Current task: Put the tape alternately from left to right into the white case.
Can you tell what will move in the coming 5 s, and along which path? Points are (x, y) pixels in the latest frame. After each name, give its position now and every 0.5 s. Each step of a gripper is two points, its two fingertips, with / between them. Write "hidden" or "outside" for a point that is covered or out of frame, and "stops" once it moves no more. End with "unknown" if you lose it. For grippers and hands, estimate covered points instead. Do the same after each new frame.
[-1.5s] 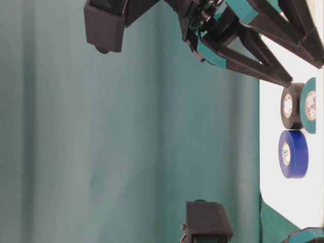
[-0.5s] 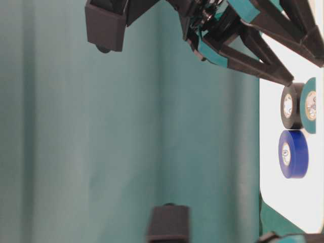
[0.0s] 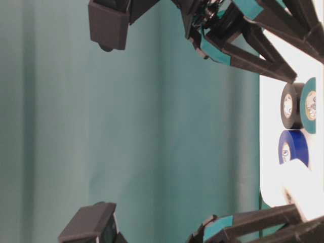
white tape roll: (302, 192) (283, 186) (264, 179) (260, 177) (262, 180) (292, 167) (311, 159) stops
green tape roll: (314, 105) (314, 105) (314, 105) (314, 105) (314, 105) (314, 100) (313, 96) stops
left gripper: (323, 222)/(299, 211) (303, 201)/(279, 196) (282, 180)/(259, 182) (277, 175)/(255, 178) (280, 177)/(257, 180) (285, 179)/(261, 177) (297, 190)/(270, 187) (311, 208)/(282, 207) (323, 222)/(291, 223) outside outside
right gripper: (323, 62)/(294, 80) (323, 61)/(295, 79) (323, 59)/(296, 78) (323, 59)/(297, 78) (323, 59)/(297, 78) (323, 59)/(297, 78) (323, 59)/(297, 78) (323, 59)/(297, 78) (323, 59)/(297, 78) (323, 57)/(296, 76) (323, 39)/(293, 62)

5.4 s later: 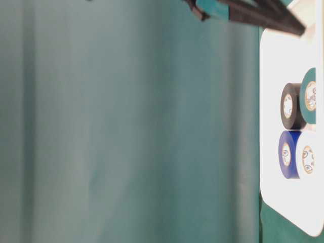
red tape roll: hidden hidden hidden hidden hidden hidden hidden hidden (298, 30) (271, 45) (271, 57)
right gripper: (323, 6)/(303, 32) outside outside outside outside outside outside outside (291, 34)/(281, 41) (265, 49)/(260, 51) (266, 58)/(262, 57)

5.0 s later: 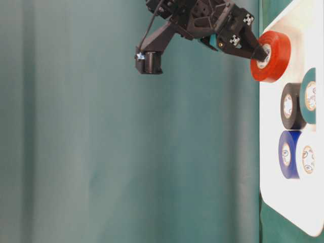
red tape roll: (271, 57) (272, 57) (283, 59) (292, 61) stops
right gripper: (266, 58)/(262, 57) (268, 58)/(263, 58) (264, 60)/(257, 59) (260, 59)/(250, 59) (265, 49)/(245, 56) (288, 33)/(262, 50) (288, 19)/(263, 40) (293, 15)/(266, 37) (300, 8)/(274, 30) (307, 2)/(280, 24) (311, 0)/(284, 21)

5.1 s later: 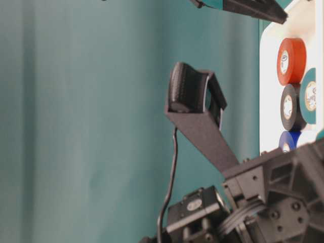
yellow tape roll: hidden hidden hidden hidden hidden hidden hidden (306, 132) (286, 120) (275, 102) (276, 72)
left gripper: outside outside outside outside outside outside outside (302, 136)/(292, 135) (282, 125)/(275, 125) (271, 107)/(265, 108) (273, 77)/(268, 79)

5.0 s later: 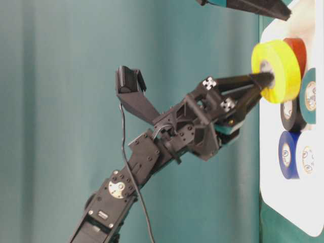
yellow tape roll: (276, 71) (282, 52) (284, 51) (308, 48) (309, 50) stops
left gripper: (273, 76)/(268, 79) (280, 56)/(274, 59) (279, 55)/(272, 60) (273, 54)/(259, 64) (262, 68)/(249, 78) (268, 97)/(252, 105) (290, 121)/(267, 125) (319, 154)/(291, 145) (315, 174)/(285, 159) (297, 205)/(271, 185) (271, 231)/(252, 208)
right gripper: (315, 0)/(289, 17) (315, 0)/(289, 17) (315, 0)/(289, 17) (315, 0)/(289, 17) (315, 0)/(289, 17) (315, 0)/(289, 17) (319, 0)/(293, 13) (320, 0)/(293, 12) (310, 0)/(283, 8) (296, 0)/(270, 2) outside

